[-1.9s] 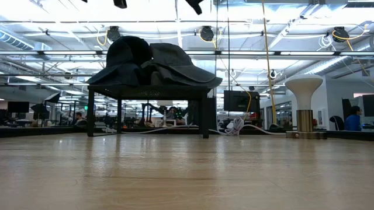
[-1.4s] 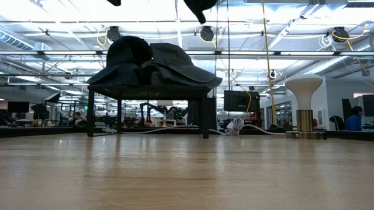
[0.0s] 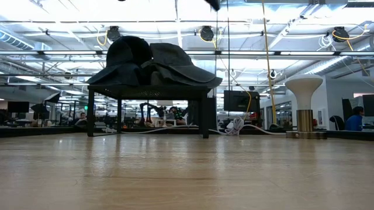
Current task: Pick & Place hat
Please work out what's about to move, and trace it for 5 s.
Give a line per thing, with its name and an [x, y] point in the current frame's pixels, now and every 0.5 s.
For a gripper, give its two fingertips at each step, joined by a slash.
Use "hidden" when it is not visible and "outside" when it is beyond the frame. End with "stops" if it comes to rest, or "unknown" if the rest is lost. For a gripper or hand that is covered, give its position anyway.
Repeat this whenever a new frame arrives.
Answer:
dark navy cap: hidden hidden hidden hidden [137, 5] [125, 21] [122, 40] [122, 48] [122, 54] [124, 57] [125, 56]
robot's right gripper: outside outside outside outside outside outside [129, 14]/[129, 15] [131, 29]/[132, 29] [143, 47]/[143, 48] [149, 58]/[150, 59] [146, 53]/[148, 53]

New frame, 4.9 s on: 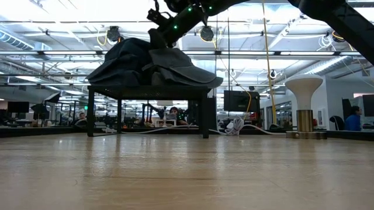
robot's left gripper: outside outside outside outside [116, 26]/[112, 13] [111, 35]/[107, 24] [106, 30]/[101, 18] [101, 34]/[98, 22] [93, 39]/[92, 28] [87, 46]/[92, 39] [94, 53]/[98, 46]
robot's right gripper: [146, 56]/[148, 55] [147, 33]/[152, 34] outside [208, 0]/[210, 10] [260, 42]/[257, 51] [273, 58]/[270, 65] [278, 58]/[275, 65] [285, 62]/[284, 68] [290, 67]/[291, 72] [290, 73]/[292, 77] [290, 74]/[292, 78]

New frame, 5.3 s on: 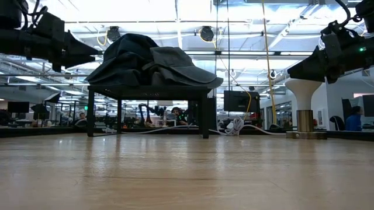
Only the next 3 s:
robot's left gripper: [96, 57]/[99, 50] [99, 63]/[101, 56] [100, 67]/[101, 60] [100, 64]/[101, 57] stops
robot's right gripper: [290, 74]/[292, 78] [290, 75]/[292, 77] [293, 83]/[295, 85] [288, 68]/[290, 72] [287, 62]/[289, 67] stops

